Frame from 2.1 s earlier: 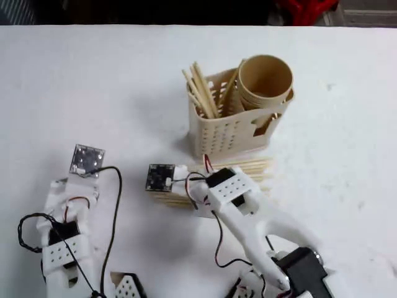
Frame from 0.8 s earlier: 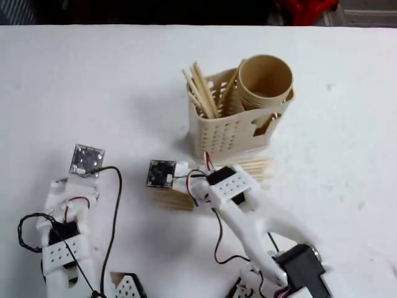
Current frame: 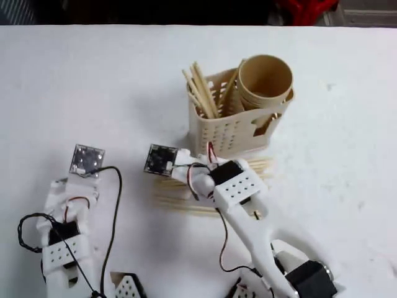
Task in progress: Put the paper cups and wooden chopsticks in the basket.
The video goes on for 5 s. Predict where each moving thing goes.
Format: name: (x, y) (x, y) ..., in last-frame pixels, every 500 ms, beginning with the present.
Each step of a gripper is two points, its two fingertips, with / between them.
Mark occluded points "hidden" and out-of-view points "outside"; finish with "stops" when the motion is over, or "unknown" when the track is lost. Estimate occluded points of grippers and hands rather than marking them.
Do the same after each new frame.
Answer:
wooden chopstick: (209, 192) (209, 193) (207, 196) (207, 197) (207, 198) (207, 198) (207, 198) (207, 197) (207, 194) (206, 166) (198, 104)
right gripper: (196, 185)/(198, 176) (197, 187)/(199, 178) (193, 198)/(195, 188) (192, 203)/(194, 192) (191, 207)/(193, 197) (191, 207)/(193, 197) (194, 202)/(196, 192) (195, 199)/(197, 192) (195, 194)/(196, 189) (193, 161)/(195, 157) (189, 98)/(194, 95)

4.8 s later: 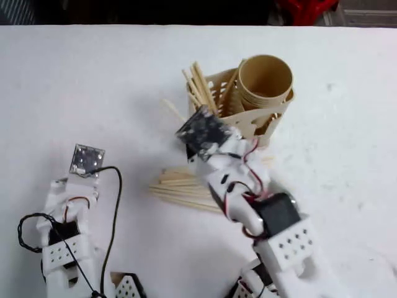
wooden chopstick: (205, 142) (196, 61) (226, 37) (222, 47) (215, 102) stops
wooden chopstick: (220, 179) (220, 179) (220, 179) (220, 179) (220, 179) (220, 179) (220, 179) (220, 181) (219, 185) (213, 174) (198, 141)
right gripper: (192, 132)/(195, 129) (192, 58)/(199, 54) (223, 22)/(230, 22) (220, 21)/(228, 21) (221, 24)/(249, 21) (229, 97)/(248, 92) (206, 169)/(214, 156) (200, 191)/(205, 180) (201, 189)/(204, 182) (198, 175)/(200, 170) (191, 141)/(194, 137)

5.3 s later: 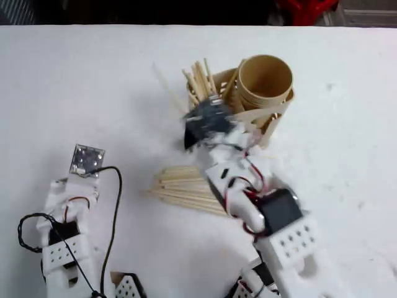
wooden chopstick: (189, 120) (197, 55) (197, 58) (197, 58) (202, 76) (207, 96) (210, 104) stops
wooden chopstick: (201, 201) (201, 201) (201, 201) (201, 201) (201, 201) (201, 201) (201, 201) (201, 201) (201, 202) (200, 200) (197, 186)
right gripper: (186, 121)/(190, 117) (189, 50)/(198, 46) (190, 53)/(198, 49) (190, 54)/(201, 48) (191, 101)/(200, 92) (191, 155)/(199, 144) (181, 191)/(187, 179) (184, 204)/(187, 192) (186, 202)/(188, 195) (187, 199)/(189, 194) (186, 184)/(189, 180)

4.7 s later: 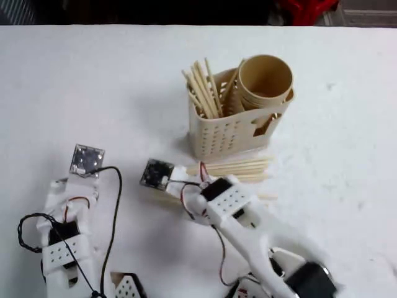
wooden chopstick: (200, 198) (194, 172) (190, 96) (187, 48) (197, 33) (210, 31) (219, 42) (223, 40) (220, 64) (225, 94) (227, 110)
right gripper: (187, 197)/(189, 192) (186, 170)/(189, 166) (184, 95)/(189, 90) (179, 40)/(186, 36) (183, 5)/(191, 3) (202, 5)/(210, 4) (214, 19)/(221, 18) (219, 5)/(227, 5) (215, 40)/(224, 39) (218, 75)/(237, 71) (209, 118)/(229, 110)

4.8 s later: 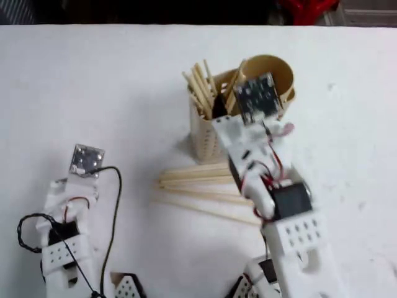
wooden chopstick: (213, 197) (213, 197) (213, 197) (213, 197) (213, 197) (213, 196) (212, 195) (210, 190) (205, 126) (195, 53) (205, 61)
right gripper: (220, 94)/(244, 88) (197, 147)/(211, 135) (188, 177)/(195, 164) (188, 192)/(192, 180) (189, 204)/(190, 193) (190, 201)/(192, 192) (192, 197)/(193, 191) (190, 188)/(192, 184) (192, 118)/(198, 113) (183, 30)/(191, 27) (187, 47)/(197, 42)

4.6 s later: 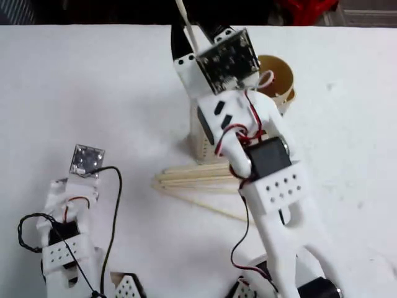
wooden chopstick: (193, 39) (208, 67) (223, 96) (236, 119) (236, 119) (236, 119) (236, 119) (236, 119) (236, 119) hidden hidden
wooden chopstick: (213, 181) (213, 181) (213, 181) (213, 181) (213, 181) (213, 182) (212, 183) (208, 178) (205, 163) (205, 89) (220, 48)
right gripper: (181, 12)/(189, 10) (189, 56)/(199, 50) (197, 99)/(209, 89) (202, 140)/(213, 128) (189, 175)/(194, 163) (185, 187)/(187, 177) (185, 183)/(187, 177) (182, 174)/(184, 169) (183, 156)/(185, 151) (195, 81)/(204, 76) (211, 29)/(220, 26)

